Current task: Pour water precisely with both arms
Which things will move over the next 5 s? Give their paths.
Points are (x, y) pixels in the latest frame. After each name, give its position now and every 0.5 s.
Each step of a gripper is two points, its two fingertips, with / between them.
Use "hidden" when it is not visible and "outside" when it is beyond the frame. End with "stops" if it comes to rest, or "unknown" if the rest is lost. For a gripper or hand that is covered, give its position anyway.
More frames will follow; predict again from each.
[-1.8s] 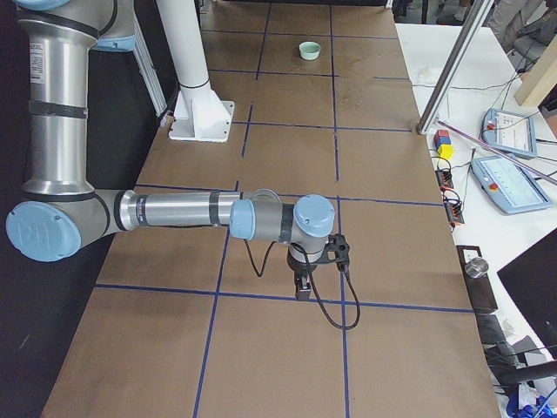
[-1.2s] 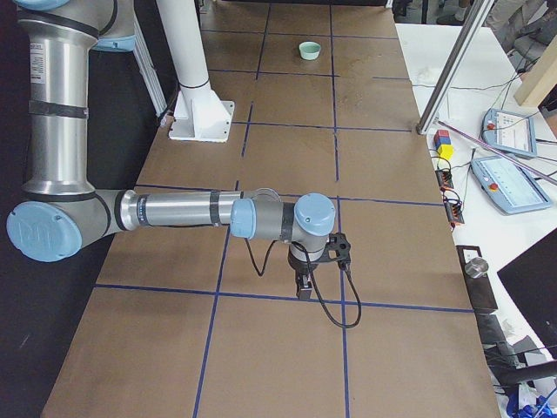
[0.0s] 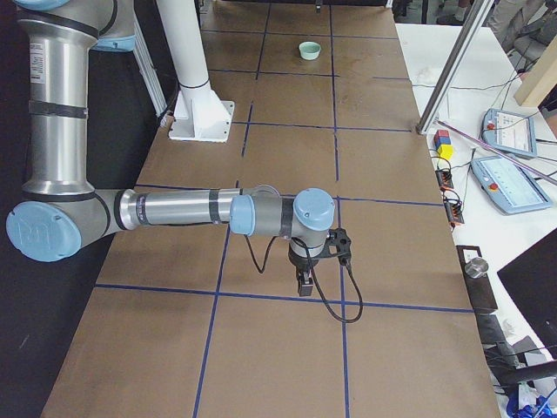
pale green bowl: (310, 50) (310, 51) (310, 51) (310, 51) (315, 55) (321, 59) (321, 76) (317, 102) (312, 112) (307, 121) (306, 122)
robot's left gripper: (320, 6)/(318, 13) (313, 32)/(313, 37) (310, 42)/(310, 48) (309, 47)/(309, 49) (311, 49)/(311, 49) (319, 51)/(319, 51) (324, 72)/(324, 72) (315, 97)/(315, 97) (306, 113)/(306, 113) (305, 115)/(305, 115) (304, 109)/(306, 115)

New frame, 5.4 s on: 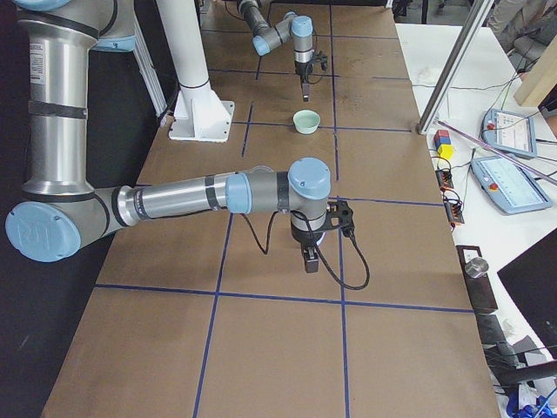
robot's left gripper: (304, 93)/(305, 103) (305, 68)/(304, 79) stops
robot's right gripper: (303, 240)/(309, 269) (307, 208)/(313, 236) (305, 177)/(309, 201) (298, 178)/(299, 200) (295, 184)/(295, 206) (294, 197)/(293, 217) (294, 210)/(291, 229) (301, 216)/(297, 235) (304, 218)/(301, 236) (307, 221)/(303, 240) (314, 220)/(309, 239)

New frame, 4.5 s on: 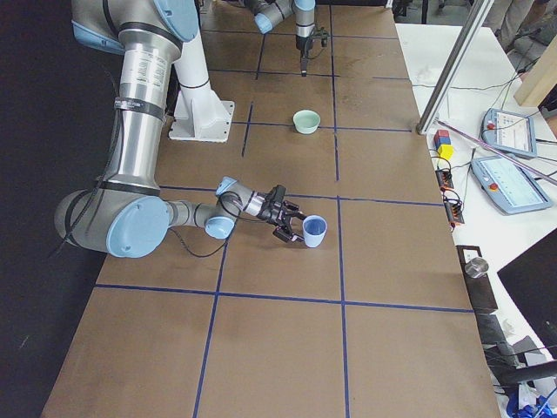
light blue cup: (314, 232) (315, 232) (315, 232) (315, 233) (317, 233) (319, 232) (322, 222) (324, 206) (326, 182) (328, 154) (327, 129)
robot's right gripper: (308, 222)/(304, 240) (314, 220)/(309, 239) (316, 225)/(311, 244) (317, 229)/(311, 248) (323, 227)/(317, 246) (327, 229)/(321, 246) (329, 226)/(324, 242) (329, 209)/(327, 224) (333, 176)/(336, 187) (334, 152)/(339, 159) (329, 127)/(334, 130)

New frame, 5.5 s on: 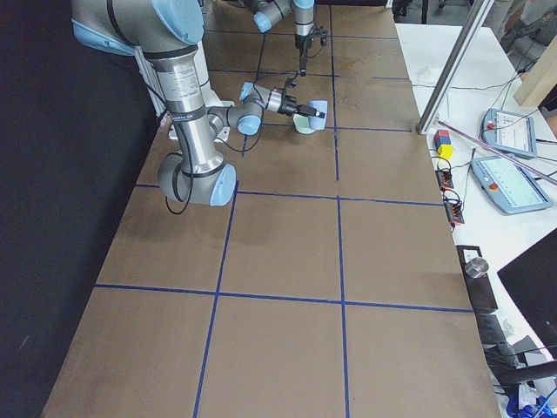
light blue cup: (318, 115) (317, 115) (316, 116) (315, 115) (315, 115) (315, 115) (315, 114) (315, 113) (316, 108) stops
robot's right gripper: (320, 118)/(325, 117) (319, 122)/(323, 119) (318, 122)/(323, 115) (318, 122)/(323, 114) (318, 122)/(323, 113) (319, 121)/(323, 112) (318, 121)/(323, 112) (318, 120)/(323, 110) (319, 111)/(323, 105) (318, 101)/(322, 102) (321, 103)/(325, 110)

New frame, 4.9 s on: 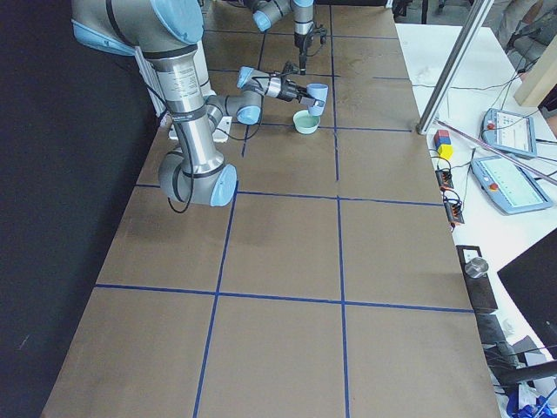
light blue cup: (317, 99) (322, 128) (327, 157) (324, 187) (321, 211) (318, 224) (318, 230) (318, 232) stops
robot's right gripper: (319, 100)/(324, 106) (327, 121)/(330, 130) (330, 156)/(332, 168) (326, 188)/(327, 203) (323, 211)/(324, 228) (322, 224)/(323, 242) (322, 225)/(323, 242) (322, 223)/(323, 244) (322, 222)/(323, 243) (323, 224)/(324, 245) (321, 226)/(321, 247)

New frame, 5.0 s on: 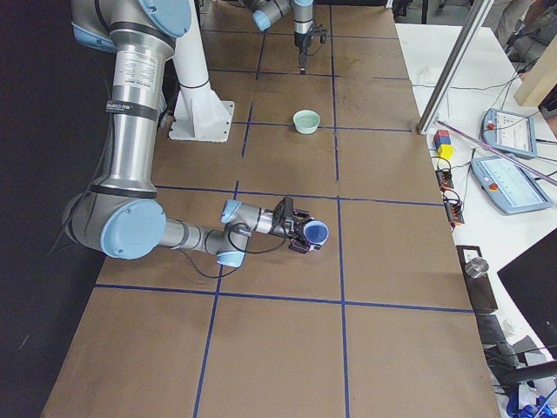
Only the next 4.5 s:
robot's right gripper: (321, 226)/(321, 247) (318, 223)/(319, 245) (313, 223)/(314, 245) (309, 222)/(310, 244) (301, 225)/(303, 247) (295, 233)/(297, 257) (287, 240)/(290, 265) (294, 247)/(297, 273) (310, 254)/(315, 282) (305, 271)/(309, 301)

